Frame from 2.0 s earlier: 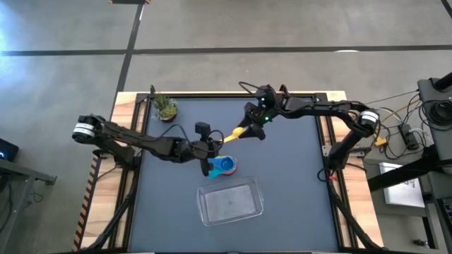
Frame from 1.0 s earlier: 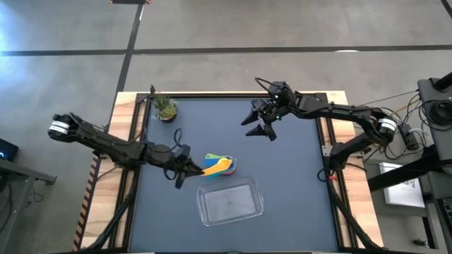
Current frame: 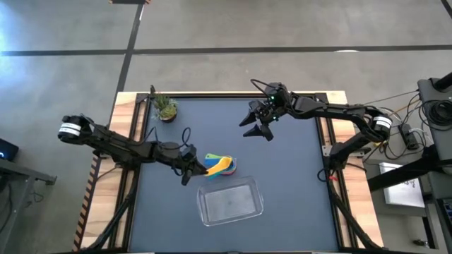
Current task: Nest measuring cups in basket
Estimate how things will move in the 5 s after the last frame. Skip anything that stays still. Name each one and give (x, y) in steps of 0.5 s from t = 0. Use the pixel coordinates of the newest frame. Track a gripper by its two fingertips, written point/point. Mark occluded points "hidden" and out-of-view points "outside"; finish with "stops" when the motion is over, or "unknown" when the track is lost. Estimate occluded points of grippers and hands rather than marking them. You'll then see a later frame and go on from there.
yellow measuring cup: (220, 166) (221, 167) (222, 168) (223, 168) (224, 169) (225, 169) (225, 169) (224, 169) (223, 170) (213, 169) (197, 171)
robot's left gripper: (208, 172)/(208, 173) (209, 168)/(209, 174) (206, 143)/(208, 150) (208, 144)/(210, 149) (213, 156)/(213, 161) (216, 157)/(216, 162) (220, 170)/(219, 173) (226, 174)/(226, 174) (227, 179)/(227, 179) (218, 175)/(218, 175) (217, 173)/(217, 173)

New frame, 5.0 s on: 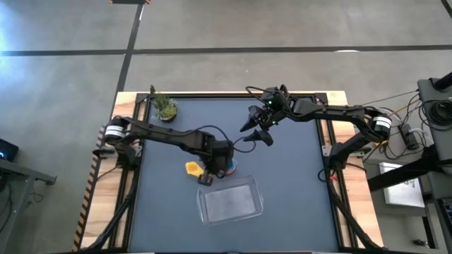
yellow measuring cup: (197, 171) (198, 171) (199, 172) (200, 172) (201, 172) (194, 166) (194, 162) (210, 163) (221, 163) stops
robot's left gripper: (218, 173)/(218, 173) (203, 165)/(203, 165) (189, 162)/(190, 166) (184, 164)/(188, 168) (190, 167)/(193, 172) (189, 165)/(189, 166) (198, 148)/(198, 148) (220, 153)/(220, 153) (225, 157)/(225, 157) (229, 160)/(229, 160) (226, 152)/(223, 158)
robot's right gripper: (244, 140)/(241, 132) (246, 142)/(243, 134) (244, 141)/(241, 132) (244, 141)/(241, 133) (244, 141)/(242, 133) (245, 141)/(241, 133) (243, 137)/(241, 129) (253, 139)/(251, 129) (270, 147)/(267, 136) stops

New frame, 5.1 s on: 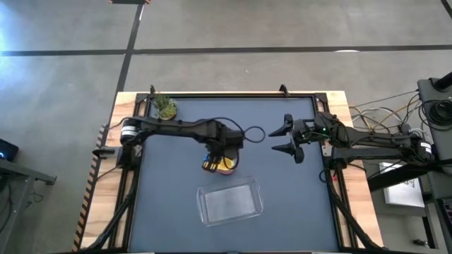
robot's left gripper: (221, 152)/(218, 158) (217, 150)/(214, 161) (214, 153)/(212, 165) (216, 152)/(214, 170) (216, 156)/(213, 173) (213, 158)/(212, 168) (213, 160)/(212, 166) (214, 158)/(213, 168) (214, 161)/(213, 166) (214, 160)/(213, 165) (214, 153)/(214, 159)

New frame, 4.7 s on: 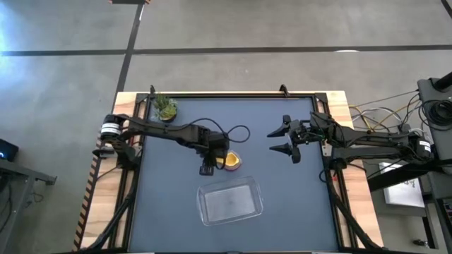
yellow measuring cup: (227, 159) (227, 171) (228, 182) (229, 193) (230, 191) (231, 190) (232, 189) (230, 190) stops
blue measuring cup: (227, 160) (228, 171) (229, 182) (230, 193) hidden hidden hidden hidden hidden hidden hidden
teal measuring cup: (227, 161) (228, 172) (229, 183) (230, 194) hidden hidden hidden hidden hidden hidden hidden
green measuring cup: (227, 162) (229, 173) (230, 184) (231, 195) stops
gray measuring cup: (229, 162) (230, 173) (232, 185) (233, 196) stops
red measuring cup: (230, 162) (231, 174) (233, 186) (234, 198) (234, 196) stops
clear plastic basket: (230, 201) (230, 201) (230, 200) (230, 200) (229, 197) (227, 195) stops
robot's left gripper: (216, 158)/(215, 163) (213, 155)/(214, 161) (215, 178)/(216, 184) (219, 195)/(219, 201) (218, 196)/(218, 202) (214, 188)/(214, 194) (220, 189)/(220, 195) (219, 189)/(219, 199) (218, 180)/(218, 195) (190, 154)/(191, 159) (161, 138)/(161, 138)
robot's right gripper: (269, 148)/(267, 137) (268, 145)/(267, 135) (268, 142)/(267, 132) (268, 141)/(267, 130) (267, 141)/(267, 130) (267, 141)/(267, 130) (267, 141)/(267, 130) (267, 141)/(267, 130) (268, 140)/(267, 129) (279, 141)/(278, 129) (287, 131)/(290, 122)

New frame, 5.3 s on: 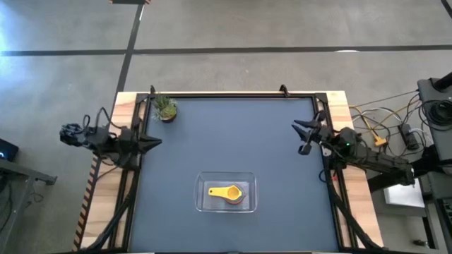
robot's left gripper: (162, 141)/(162, 141) (174, 151)/(174, 151) stops

